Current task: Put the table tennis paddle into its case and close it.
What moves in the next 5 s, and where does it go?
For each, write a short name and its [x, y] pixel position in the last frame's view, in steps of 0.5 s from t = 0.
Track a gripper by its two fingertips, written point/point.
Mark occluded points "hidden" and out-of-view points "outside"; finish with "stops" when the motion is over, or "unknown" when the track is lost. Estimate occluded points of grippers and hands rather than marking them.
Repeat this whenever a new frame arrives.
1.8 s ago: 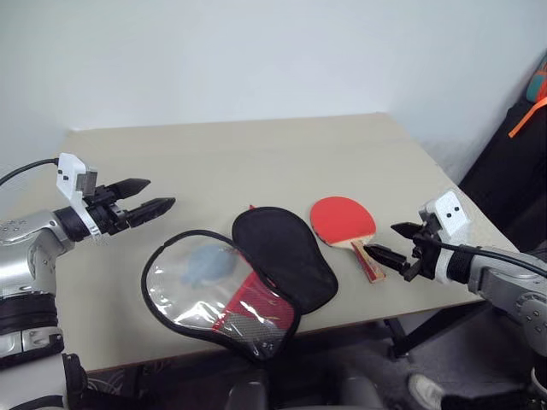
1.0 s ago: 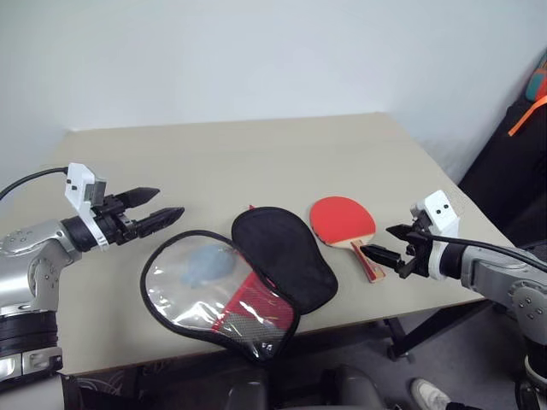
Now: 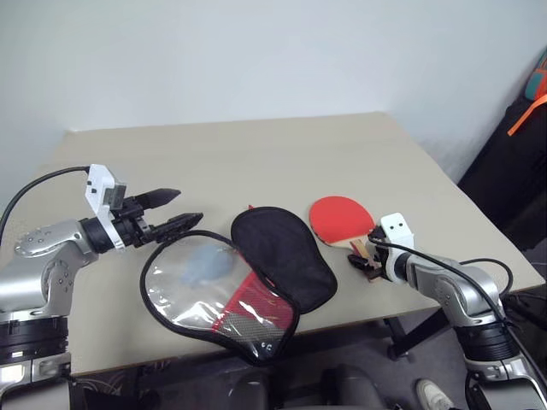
red table tennis paddle: [346, 232] [325, 230] [303, 228] [282, 231] [278, 239] [275, 244] stops
red and black paddle case: [238, 279] [236, 279] [234, 279] [232, 279] [232, 279] [232, 279] [233, 279] [234, 279] [235, 277] [269, 254] [279, 256]
left gripper: [203, 214]/[180, 192] [208, 214]/[186, 192] [212, 213]/[191, 191] [211, 214]/[191, 192] [204, 214]/[184, 191] [194, 216]/[174, 195] [163, 225]/[148, 211] [133, 234]/[122, 227] [177, 278]/[171, 275] [220, 230]/[215, 225] [245, 238]/[240, 235]
right gripper: [348, 257]/[369, 237] [334, 256]/[350, 236] [320, 256]/[330, 235] [306, 261]/[310, 239] [296, 268]/[300, 244] [296, 268]/[300, 243] [326, 244]/[341, 223] [356, 220]/[381, 203] [357, 214]/[382, 196] [362, 214]/[388, 196] [366, 239]/[379, 204]

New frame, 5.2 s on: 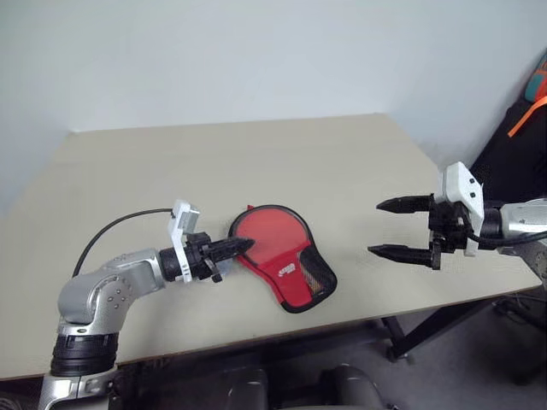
red table tennis paddle: [278, 246] [282, 246] [286, 245] [289, 245] [291, 245] [295, 245] [306, 244] [303, 245] [304, 246] [304, 248] [300, 249]
red and black paddle case: [283, 256] [287, 256] [291, 255] [294, 255] [295, 255] [299, 255] [309, 255] [307, 255] [307, 257] [307, 258] [303, 261]
blue and white plush zipper charm: [209, 261] [214, 257] [218, 255] [221, 255] [223, 254] [229, 251] [241, 249] [237, 250] [237, 251] [238, 252] [232, 250]
left gripper: [255, 242]/[250, 239] [283, 284]/[270, 274] [291, 296]/[285, 293] [296, 291]/[291, 288] [303, 282]/[298, 279] [309, 276]/[303, 273] [320, 271]/[315, 267] [316, 270]/[311, 266] [309, 277]/[304, 274] [302, 284]/[297, 281] [297, 290]/[293, 285]
right gripper: [368, 249]/[376, 207] [356, 258]/[363, 217] [350, 264]/[358, 223] [345, 267]/[356, 226] [341, 263]/[354, 223] [336, 258]/[354, 220] [333, 251]/[352, 214] [333, 252]/[351, 215] [331, 252]/[349, 215] [329, 252]/[346, 214] [327, 249]/[343, 211]

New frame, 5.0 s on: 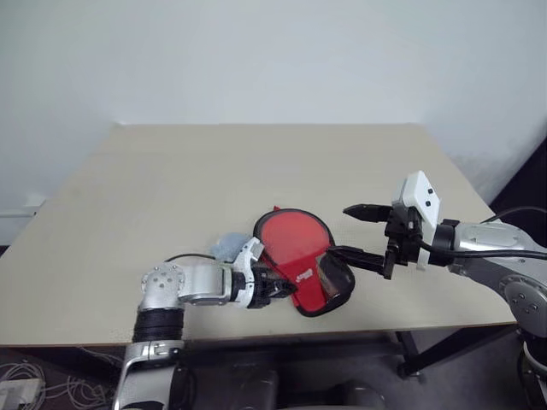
red table tennis paddle: [300, 249] [310, 267] [314, 287] [317, 296] [315, 295] [314, 295] [311, 294] [305, 292] [302, 291] [297, 287] [292, 284]
red and black paddle case: [303, 261] [314, 282] [317, 304] [319, 315] [317, 315] [316, 315] [313, 313] [309, 311] [305, 309] [299, 304] [292, 300]
blue and white plush zipper charm: [232, 250] [246, 243] [244, 252] [245, 257] [242, 258] [242, 258] [241, 264] [235, 276] [232, 273] [235, 257] [237, 242]
left gripper: [297, 290]/[293, 285] [298, 312]/[294, 307] [298, 338]/[294, 333] [301, 348]/[297, 343] [287, 299]/[278, 290] [264, 235]/[247, 223] [261, 248]/[243, 238] [257, 269]/[239, 258] [250, 268]/[234, 258] [250, 253]/[235, 245] [250, 237]/[236, 231]
right gripper: [327, 249]/[343, 211] [336, 274]/[345, 233] [362, 305]/[362, 260] [367, 310]/[363, 264] [352, 284]/[353, 244] [318, 253]/[323, 231] [299, 250]/[300, 245] [297, 261]/[301, 257] [296, 262]/[300, 258] [293, 264]/[297, 260] [291, 266]/[294, 261]

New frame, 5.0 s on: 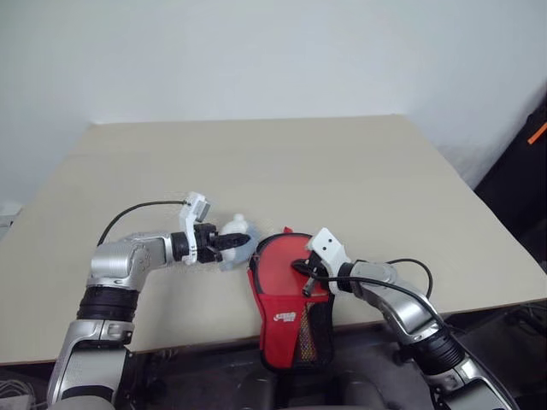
red table tennis paddle: [292, 284] [292, 283] [291, 282] [297, 279] [301, 277] [301, 277] [300, 277] stops
red and black paddle case: [292, 300] [292, 299] [291, 298] [296, 294] stops
blue and white plush zipper charm: [237, 242] [236, 242] [232, 238] [244, 225] [260, 210] [287, 209] [306, 227] [314, 238] [312, 237] stops
left gripper: [250, 237]/[236, 231] [250, 240]/[236, 231] [244, 237]/[232, 227] [256, 223]/[244, 213] [271, 207]/[260, 199] [299, 211]/[288, 201] [319, 223]/[307, 206] [327, 216]/[315, 189] [287, 190]/[284, 186] [275, 238]/[270, 235] [280, 241]/[275, 237]
right gripper: [291, 266]/[294, 261] [288, 267]/[291, 263] [285, 269]/[289, 265] [284, 270]/[287, 266] [282, 271]/[285, 266] [282, 271]/[285, 266] [281, 271]/[285, 267] [279, 272]/[283, 267] [293, 278]/[298, 267] [301, 248]/[318, 216] [309, 249]/[323, 221]

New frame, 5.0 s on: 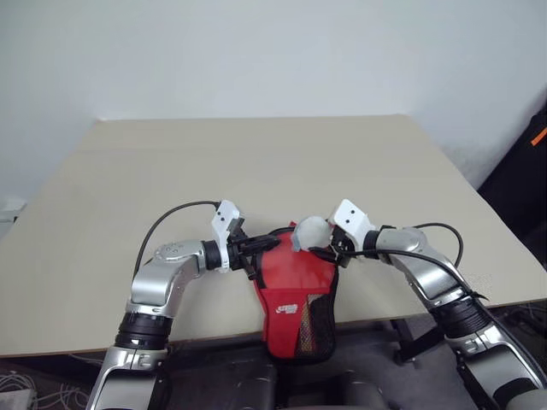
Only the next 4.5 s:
blue and white plush zipper charm: [311, 234] [309, 227] [307, 220] [316, 217] [336, 221] [366, 242] [379, 289] [377, 328] [380, 376] [350, 376]
left gripper: [280, 241]/[275, 237] [290, 248]/[285, 244] [301, 255]/[296, 252] [306, 260]/[300, 256] [307, 263]/[302, 258] [308, 264]/[302, 260] [308, 263]/[303, 259] [307, 261]/[302, 257] [306, 261]/[302, 257] [306, 267]/[302, 255]
right gripper: [309, 249]/[323, 221] [308, 238]/[321, 216] [309, 227]/[319, 213] [318, 221]/[327, 211] [339, 223]/[347, 214] [371, 247]/[377, 238] [387, 295]/[389, 282] [390, 334]/[389, 316] [399, 381]/[395, 360] [393, 379]/[379, 320]

